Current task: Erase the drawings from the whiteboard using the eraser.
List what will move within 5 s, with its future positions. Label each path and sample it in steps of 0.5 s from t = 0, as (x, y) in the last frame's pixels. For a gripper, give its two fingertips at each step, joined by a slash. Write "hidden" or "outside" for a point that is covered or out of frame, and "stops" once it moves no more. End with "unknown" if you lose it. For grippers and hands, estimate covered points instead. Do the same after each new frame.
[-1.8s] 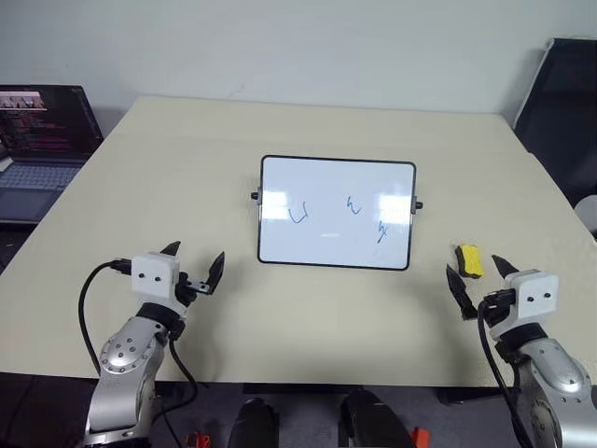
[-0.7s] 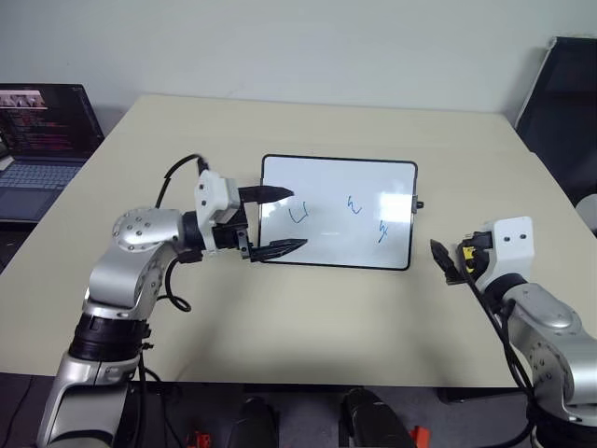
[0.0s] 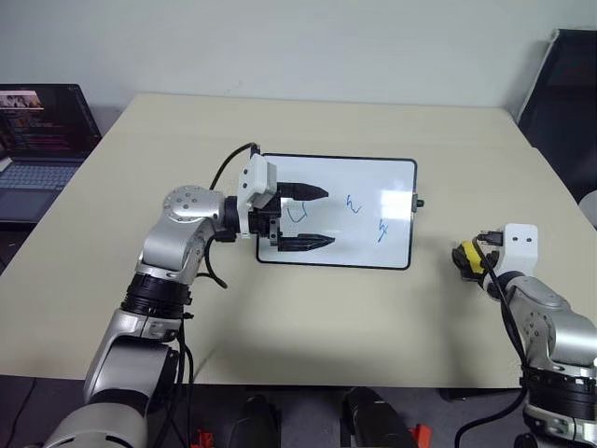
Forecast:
yellow and black eraser: (469, 260) (472, 257) (472, 257) (475, 259) (475, 259) (477, 258) (469, 247) (401, 230) (387, 227) (399, 222) (400, 229)
left gripper: (328, 194)/(336, 240) (326, 193)/(332, 238) (314, 197)/(324, 240) (318, 196)/(328, 240) (330, 196)/(339, 243) (328, 199)/(337, 245) (300, 212)/(313, 251) (301, 217)/(315, 256) (299, 233)/(310, 274) (298, 233)/(309, 273) (302, 230)/(313, 271)
right gripper: (452, 249)/(493, 252) (462, 246)/(486, 247) (453, 244)/(485, 243) (445, 243)/(492, 239) (461, 248)/(501, 251) (463, 250)/(487, 249) (451, 239)/(476, 234) (382, 226)/(407, 216) (373, 227)/(395, 216) (388, 225)/(409, 214) (389, 233)/(409, 220)

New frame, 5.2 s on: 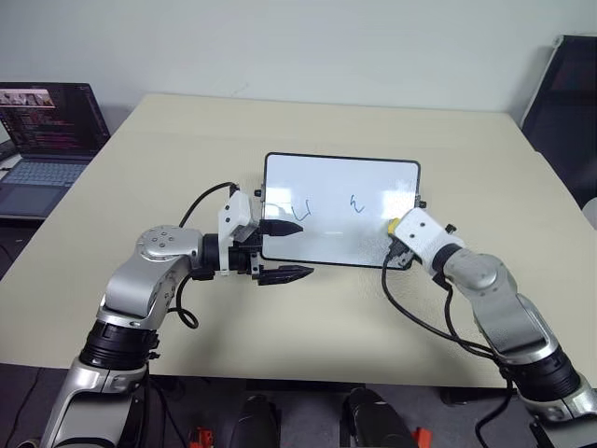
yellow and black eraser: (400, 232) (396, 243) (403, 251) (394, 252) (378, 220) (363, 208) (377, 199) (368, 205) (375, 223) (370, 230) (363, 241)
left gripper: (303, 229)/(314, 270) (303, 229)/(314, 269) (255, 223)/(281, 250) (261, 210)/(289, 238) (276, 204)/(301, 237) (271, 212)/(295, 245) (265, 217)/(289, 249) (262, 220)/(287, 252) (256, 220)/(279, 249) (245, 219)/(271, 248) (235, 222)/(263, 249)
right gripper: (390, 236)/(409, 223) (385, 247)/(404, 233) (381, 245)/(403, 234) (371, 245)/(394, 235) (358, 216)/(380, 204) (349, 208)/(370, 196) (366, 202)/(385, 189) (357, 208)/(376, 196) (362, 224)/(383, 212) (353, 229)/(374, 216) (342, 238)/(362, 225)

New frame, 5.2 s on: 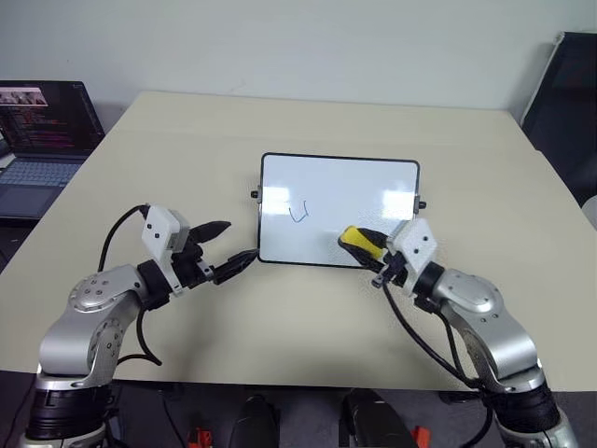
yellow and black eraser: (360, 245) (340, 229) (326, 215) (313, 202) (304, 205) (297, 221) (307, 204) (303, 225) (316, 208) (414, 228) (464, 250)
left gripper: (231, 223)/(259, 250) (235, 222)/(263, 250) (240, 220)/(268, 248) (240, 222)/(268, 249) (233, 225)/(261, 252) (229, 226)/(257, 252) (227, 229)/(254, 255) (226, 229)/(252, 256) (240, 218)/(264, 249) (315, 201)/(329, 244) (394, 213)/(396, 264)
right gripper: (338, 242)/(357, 228) (322, 230)/(340, 213) (314, 219)/(329, 203) (305, 209)/(319, 192) (297, 214)/(308, 196) (291, 231)/(298, 211) (299, 212)/(311, 194) (297, 234)/(305, 215) (304, 212)/(320, 196) (397, 226)/(421, 217) (448, 243)/(473, 239)

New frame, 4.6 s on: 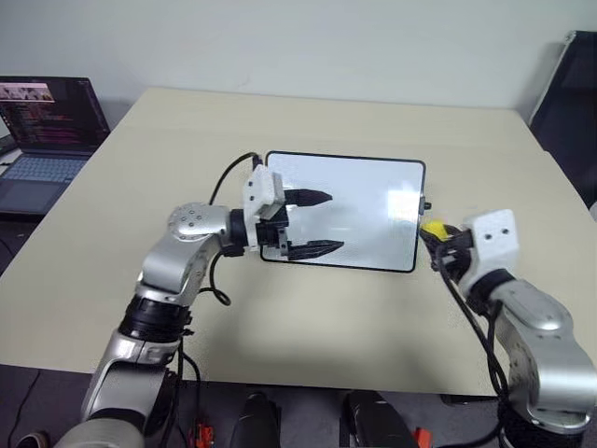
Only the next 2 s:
yellow and black eraser: (437, 235) (470, 254) stops
left gripper: (333, 197)/(344, 244) (409, 217)/(409, 269) (415, 219)/(412, 270) (332, 220)/(347, 253) (249, 221)/(282, 236)
right gripper: (420, 231)/(445, 224) (455, 246)/(479, 243) (455, 247)/(482, 245) (454, 256)/(489, 254) (453, 265)/(496, 263)

